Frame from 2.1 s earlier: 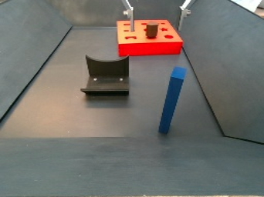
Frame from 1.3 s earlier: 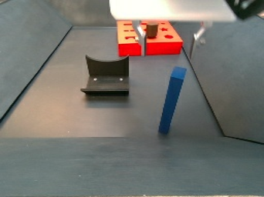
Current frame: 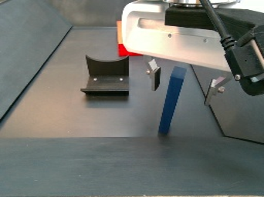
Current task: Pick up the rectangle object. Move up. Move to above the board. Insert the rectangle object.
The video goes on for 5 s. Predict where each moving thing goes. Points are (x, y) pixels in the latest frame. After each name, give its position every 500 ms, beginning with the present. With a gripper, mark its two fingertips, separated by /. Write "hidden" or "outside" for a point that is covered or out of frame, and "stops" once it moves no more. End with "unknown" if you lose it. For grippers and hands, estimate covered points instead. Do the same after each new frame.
blue rectangular block: (172, 100) (174, 100) (179, 100) (180, 99) (181, 86) (172, 62) (163, 32) (159, 11) (156, 4) hidden hidden
gripper: (158, 89)/(203, 101) (167, 92)/(195, 99) (170, 90)/(191, 96) (171, 91)/(191, 97) (174, 75)/(197, 81) (164, 51)/(188, 57) (154, 10)/(183, 15) outside outside outside outside

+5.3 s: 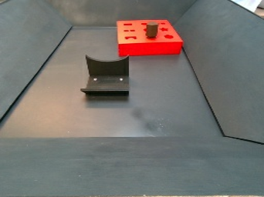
blue rectangular block: hidden hidden hidden (131, 0) (129, 1) (126, 2) (125, 3) (127, 4) (127, 8) (128, 11) (128, 14)
gripper: outside outside outside outside outside outside outside outside outside outside/(126, 0) (126, 5)/(127, 8)

